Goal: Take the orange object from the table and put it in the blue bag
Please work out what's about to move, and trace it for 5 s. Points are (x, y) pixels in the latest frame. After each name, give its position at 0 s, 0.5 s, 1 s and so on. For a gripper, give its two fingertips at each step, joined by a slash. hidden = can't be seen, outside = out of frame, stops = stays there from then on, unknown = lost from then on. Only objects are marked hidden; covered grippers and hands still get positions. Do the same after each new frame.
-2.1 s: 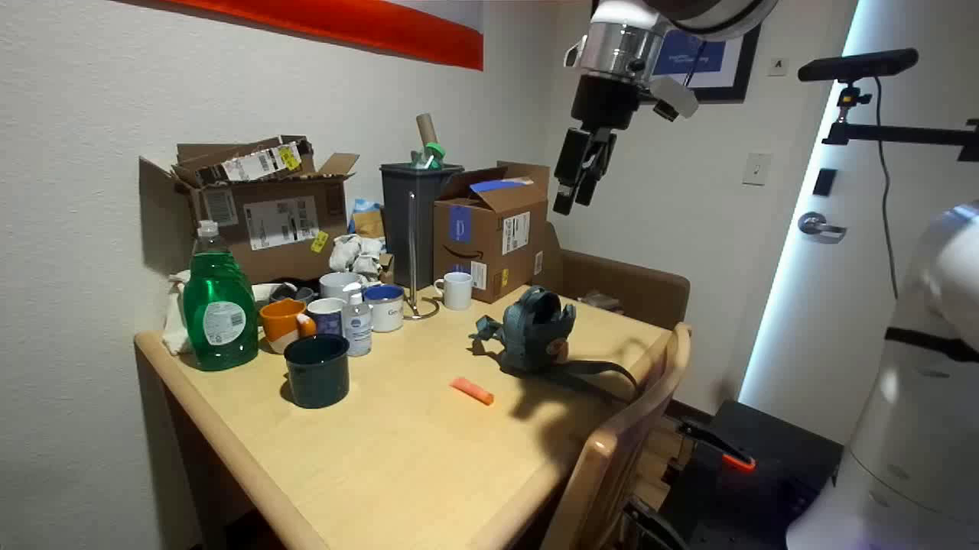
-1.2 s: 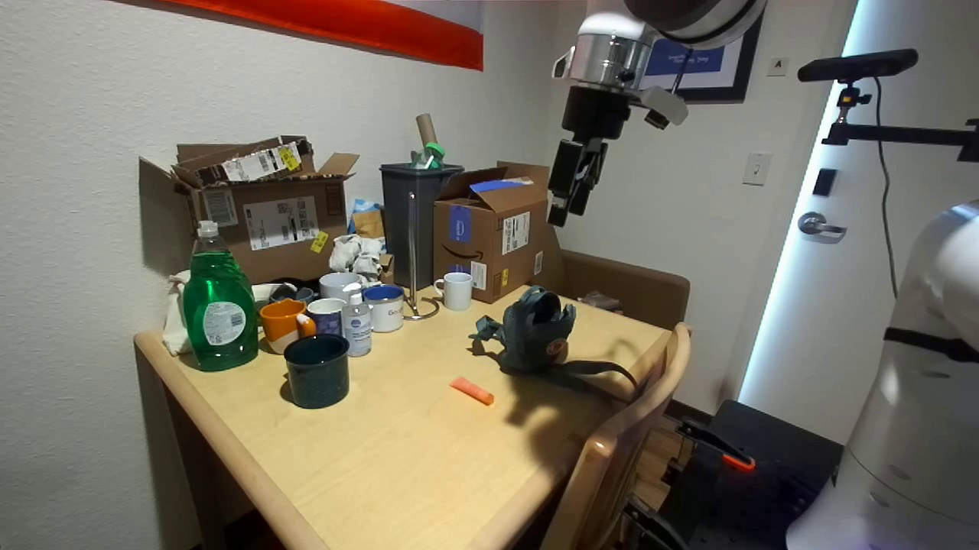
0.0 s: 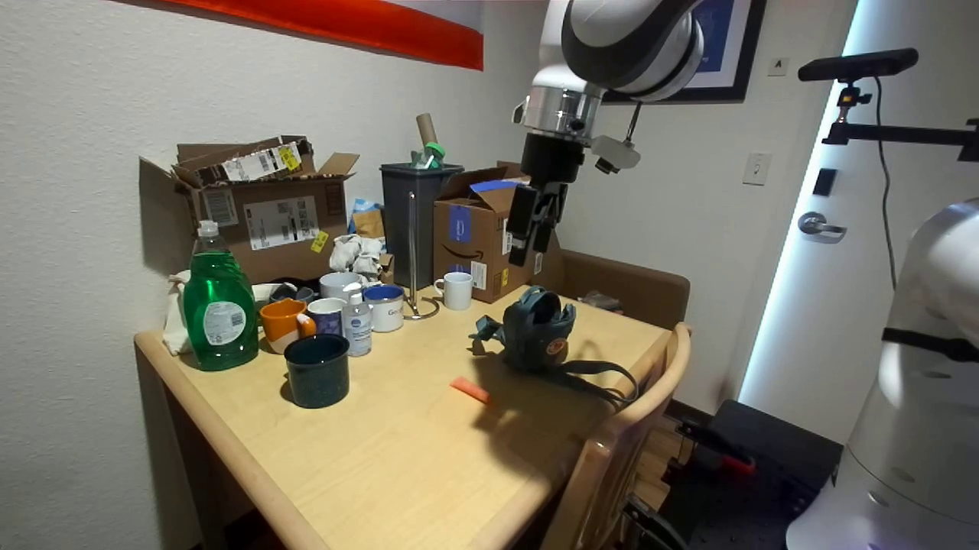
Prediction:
gripper: (537, 251)/(516, 263) (521, 293)/(496, 300) (502, 324)/(474, 336) (503, 341)/(471, 357) (498, 360)/(468, 379) (497, 362)/(467, 381) (498, 377)/(467, 397) (490, 382)/(460, 401) (485, 388)/(460, 404) (485, 391)/(462, 406) (483, 393)/(469, 401)

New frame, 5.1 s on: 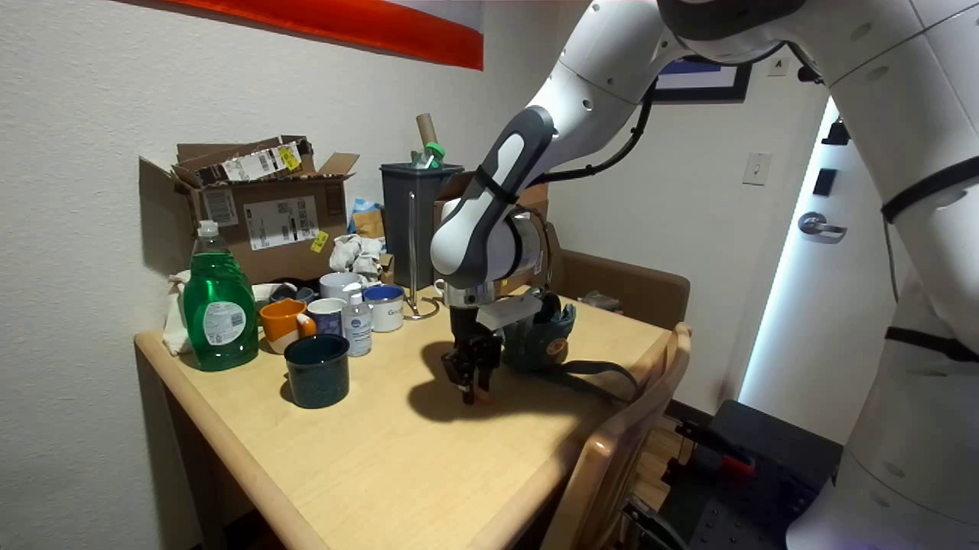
orange highlighter: (473, 391) (469, 392) (468, 393) (467, 392) (465, 391) (464, 375) (481, 377) (500, 380) (509, 383) stops
gripper: (483, 393)/(469, 401) (481, 394)/(472, 399) (479, 394)/(471, 398) (477, 394)/(471, 398) (476, 392)/(469, 397) (474, 378)/(467, 382) (482, 353)/(475, 357) (504, 326)/(496, 330) (531, 307)/(521, 311) (529, 313)/(503, 325) (516, 339)/(497, 359)

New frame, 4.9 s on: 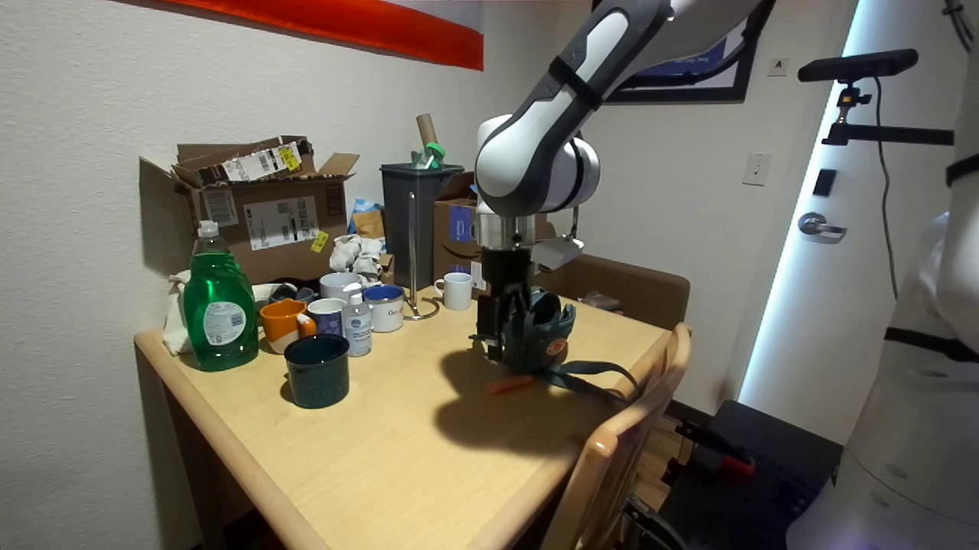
orange highlighter: (509, 383) (509, 383) (509, 383) (509, 383) (509, 383) (509, 383) (509, 383) (509, 382) (510, 356) (511, 324) (512, 292)
gripper: (517, 338)/(496, 358) (514, 340)/(509, 361) (514, 342)/(510, 364) (502, 350)/(499, 375) (498, 368)/(497, 392) (499, 379)/(501, 398) (499, 382)/(500, 388) (498, 382)/(499, 387) (493, 375)/(494, 378) (492, 345)/(492, 348) (495, 293)/(496, 296)

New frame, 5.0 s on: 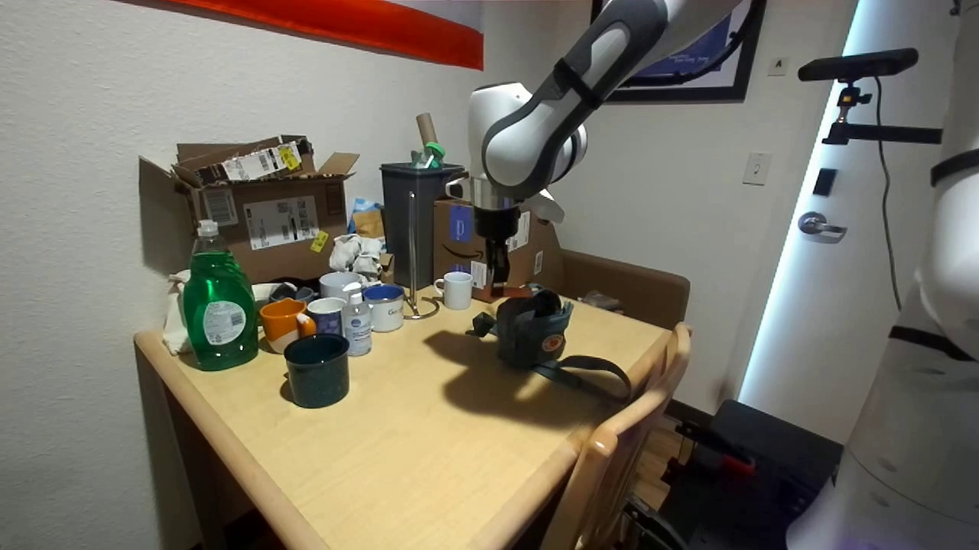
orange highlighter: (512, 292) (519, 267) (541, 264) (550, 287) (561, 309) (564, 296) (549, 293) hidden hidden hidden hidden
gripper: (495, 293)/(496, 296) (502, 266)/(504, 269) (525, 262)/(525, 265) (539, 284)/(539, 287) (550, 307)/(551, 310) (553, 297)/(555, 299) (538, 296)/(540, 298) (534, 299)/(542, 306) (534, 261)/(553, 279) (528, 239)/(547, 261) (541, 260)/(546, 280)

